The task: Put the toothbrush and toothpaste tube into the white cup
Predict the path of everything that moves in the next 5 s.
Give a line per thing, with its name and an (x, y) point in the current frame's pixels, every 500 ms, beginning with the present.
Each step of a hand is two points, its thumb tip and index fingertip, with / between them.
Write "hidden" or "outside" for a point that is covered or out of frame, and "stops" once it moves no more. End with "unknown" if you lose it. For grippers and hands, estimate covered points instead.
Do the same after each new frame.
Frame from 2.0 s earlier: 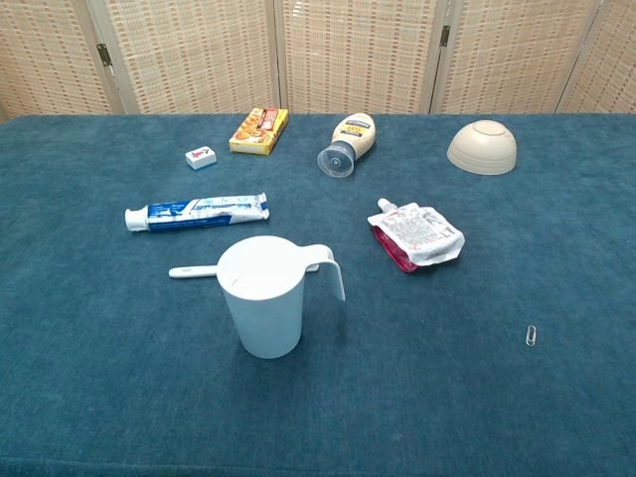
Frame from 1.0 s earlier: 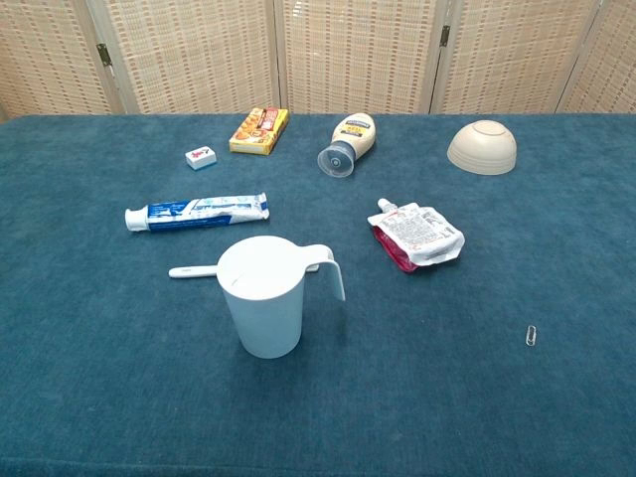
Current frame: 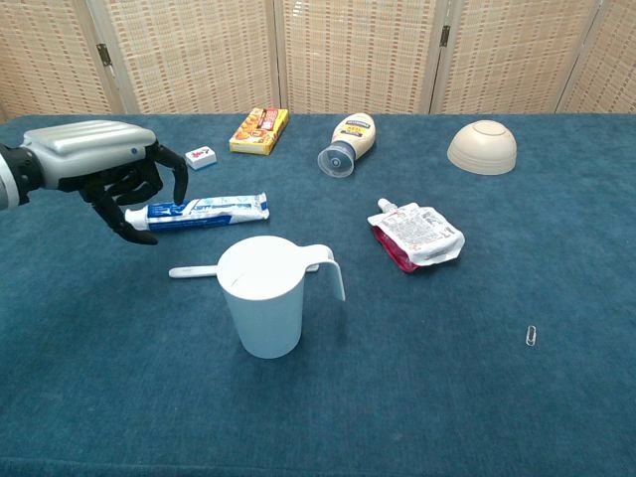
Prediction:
white toothbrush: (244, 269) (244, 269) (244, 269) (243, 269) (236, 265) (236, 266) (238, 267) (239, 267) (240, 263) (227, 196) (242, 125)
left robot hand: (156, 241)/(179, 203) (194, 264)/(215, 228) (219, 269)/(242, 236) (224, 274)/(248, 241) (220, 268)/(243, 237) (223, 274)/(245, 247) (227, 277)/(250, 252) (230, 277)/(250, 255) (228, 271)/(245, 250) (226, 202)/(228, 190) (237, 140)/(240, 124)

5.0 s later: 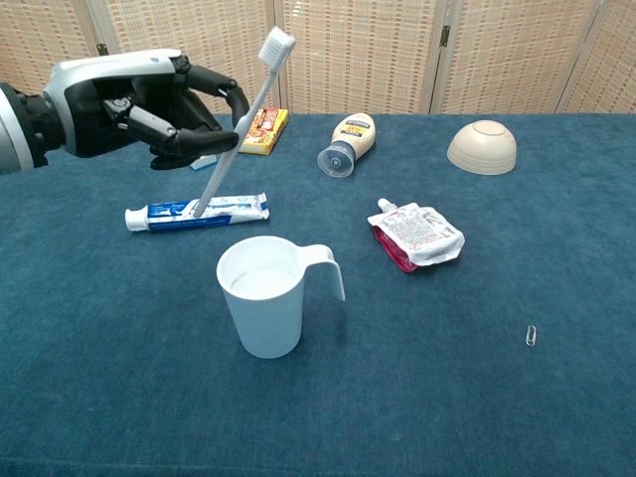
white toothbrush: (242, 125) (289, 141) (306, 186) (275, 290) (257, 297) stops
left robot hand: (237, 140)/(240, 124) (283, 158)/(286, 140) (298, 202)/(302, 186) (291, 226)/(308, 229) (261, 140)/(300, 114) (214, 154)/(230, 136) (202, 207)/(217, 175) (206, 234)/(219, 200) (211, 236)/(228, 210) (216, 241)/(231, 214) (226, 233)/(234, 206)

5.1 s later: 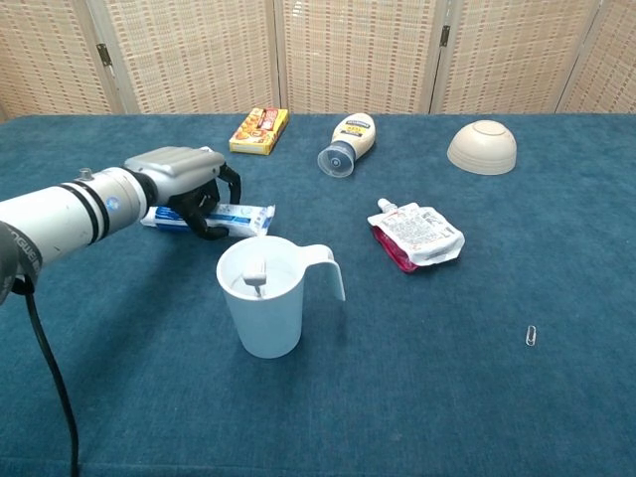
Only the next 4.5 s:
white toothbrush: (260, 296) (260, 296) (260, 296) (260, 296) (262, 297) (274, 288) (292, 268) (294, 260) stops
blue and white toothpaste tube: (209, 219) (230, 162) (232, 106) (236, 108) (247, 165) (253, 220) (253, 238) (243, 241) stops
left robot hand: (228, 232)/(235, 205) (226, 160)/(224, 119) (219, 88)/(214, 42) (220, 88)/(217, 35) (236, 158)/(239, 96) (241, 212)/(268, 156) (211, 194)/(257, 141) (171, 147)/(213, 73) outside outside

